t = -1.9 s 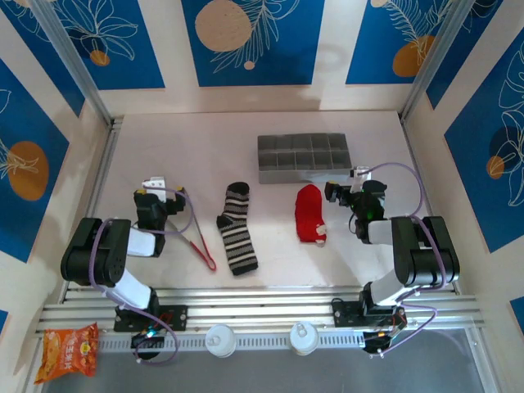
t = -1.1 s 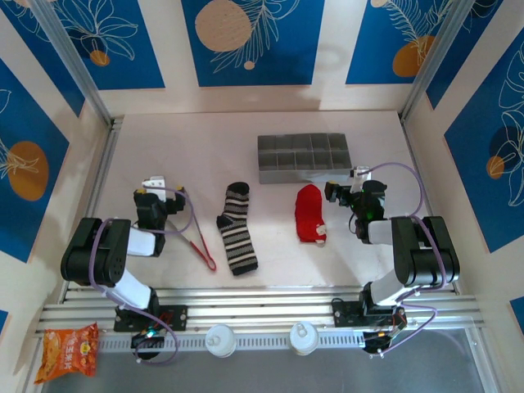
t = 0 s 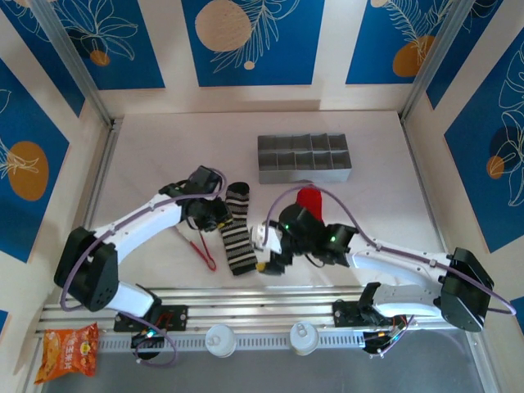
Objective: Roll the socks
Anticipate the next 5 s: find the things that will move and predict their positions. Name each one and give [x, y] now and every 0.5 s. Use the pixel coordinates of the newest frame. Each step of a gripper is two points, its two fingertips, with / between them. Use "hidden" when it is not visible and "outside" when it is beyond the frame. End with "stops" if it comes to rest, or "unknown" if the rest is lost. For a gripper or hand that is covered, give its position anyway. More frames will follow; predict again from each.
black and white striped sock: [237, 229] [237, 229] [239, 227] [240, 225] [238, 222] stops
robot's left gripper: [223, 222]/[228, 218] [231, 232]/[232, 232] [234, 229]/[235, 229] [237, 225]/[238, 225] [214, 206]/[222, 200] [214, 237]/[218, 233] [231, 244]/[233, 242] [226, 244]/[226, 243] stops
robot's right gripper: [259, 262]/[261, 233] [261, 275]/[258, 257] [253, 269]/[251, 259] [247, 260]/[246, 259] [241, 254]/[241, 253] [241, 253]/[241, 253] [239, 253]/[239, 253] [239, 253]/[239, 253] [239, 253]/[239, 252] [236, 253]/[240, 251] [250, 257]/[253, 243]

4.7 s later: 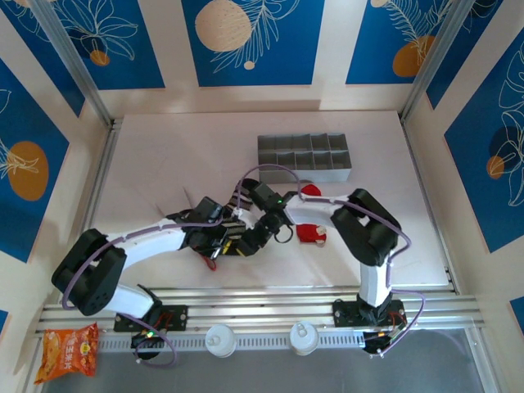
robot's left gripper: [227, 247]/[228, 246] [224, 246]/[225, 244] [224, 245]/[225, 244] [222, 243]/[225, 239] [208, 237]/[213, 226] [216, 247]/[220, 238] [223, 252]/[227, 242] [225, 247]/[228, 242] [224, 245]/[224, 244] stops
robot's right gripper: [241, 252]/[246, 245] [245, 259]/[245, 243] [238, 257]/[235, 244] [234, 247]/[234, 246] [233, 253]/[234, 252] [233, 250]/[234, 249] [233, 245]/[234, 245] [234, 245]/[234, 245] [240, 254]/[242, 241] [235, 252]/[233, 238] [232, 243]/[232, 243]

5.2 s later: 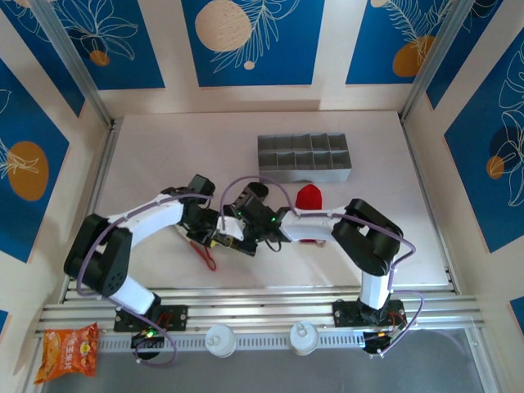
black and white striped sock: [240, 217] [239, 221] [239, 223] [242, 223] [248, 223] [251, 222] [251, 221] stops
robot's left gripper: [214, 242]/[221, 231] [209, 243]/[216, 230] [214, 246]/[221, 234] [221, 252]/[228, 238] [229, 248]/[233, 241] [238, 245]/[240, 242] [240, 245]/[241, 242] [234, 246]/[237, 238] [224, 250]/[231, 230] [224, 245]/[229, 232] [230, 241]/[234, 232]
robot's right gripper: [233, 244]/[233, 244] [234, 247]/[234, 246] [235, 246]/[235, 246] [237, 244]/[237, 244] [240, 245]/[242, 242] [248, 254]/[253, 239] [245, 251]/[248, 238] [243, 241]/[243, 241] [241, 239]/[241, 239] stops

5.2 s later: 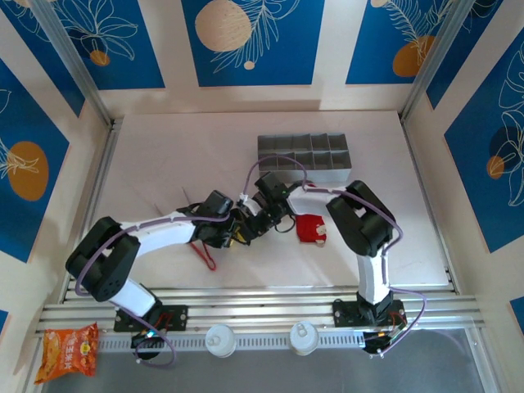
black and white striped sock: [252, 218] [254, 218] [256, 219] [256, 219] [256, 220] [260, 223] stops
robot's left gripper: [232, 240]/[235, 234] [236, 241]/[238, 235] [237, 241]/[239, 237] [234, 240]/[236, 236] [235, 241]/[237, 238] [239, 245]/[240, 242] [239, 246]/[241, 243] [239, 246]/[240, 244] [233, 249]/[241, 237] [225, 244]/[235, 232] [234, 240]/[242, 231]
robot's right gripper: [240, 239]/[243, 237] [250, 254]/[256, 240] [241, 244]/[245, 231] [240, 241]/[243, 235] [246, 242]/[252, 233] [249, 241]/[260, 234] [247, 248]/[258, 242] [248, 246]/[251, 244] [251, 245]/[253, 245] [255, 244]/[256, 244] [255, 242]/[256, 243]

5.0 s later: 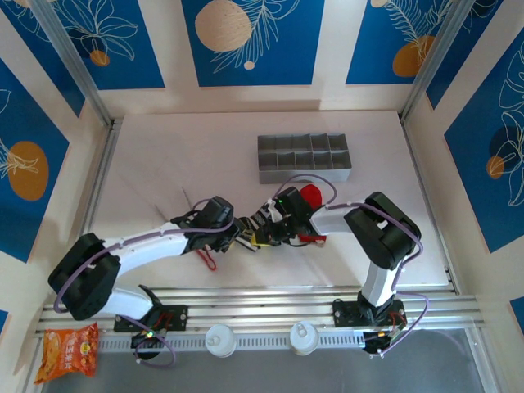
robot's left gripper: [234, 240]/[242, 231] [235, 243]/[243, 235] [243, 238]/[245, 236] [247, 239]/[249, 237] [249, 240]/[251, 239] [247, 241]/[249, 239] [236, 250]/[247, 236] [232, 235]/[246, 218] [240, 234]/[249, 225] [246, 237]/[257, 230] [252, 234]/[252, 234]
robot's right gripper: [255, 242]/[256, 243] [256, 241]/[257, 241] [257, 240]/[258, 240] [261, 247]/[272, 241] [252, 247]/[262, 235] [254, 242]/[259, 237] [253, 242]/[255, 241] [256, 241]/[257, 240] [260, 239]/[261, 239] stops

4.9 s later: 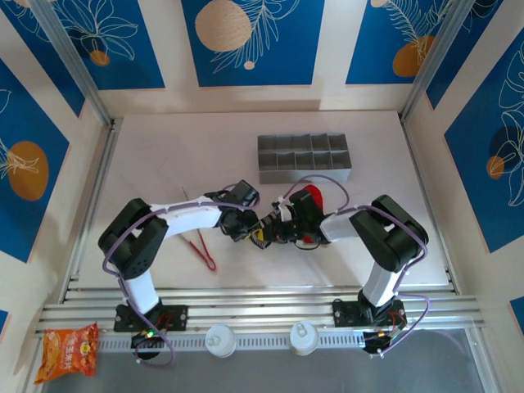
robot's left gripper: [252, 234]/[254, 233] [237, 239]/[238, 238] [243, 243]/[244, 242] [243, 244]/[244, 243] [242, 244]/[244, 242] [241, 243]/[242, 242] [239, 243]/[240, 242] [232, 245]/[243, 235] [225, 237]/[238, 226] [234, 239]/[245, 230] [240, 240]/[250, 234]
robot's right gripper: [261, 238]/[262, 238] [244, 243]/[250, 238] [262, 254]/[272, 239] [248, 251]/[256, 235] [248, 249]/[255, 239] [248, 250]/[257, 239] [250, 247]/[253, 243] [250, 249]/[253, 246] [248, 247]/[252, 245] stops

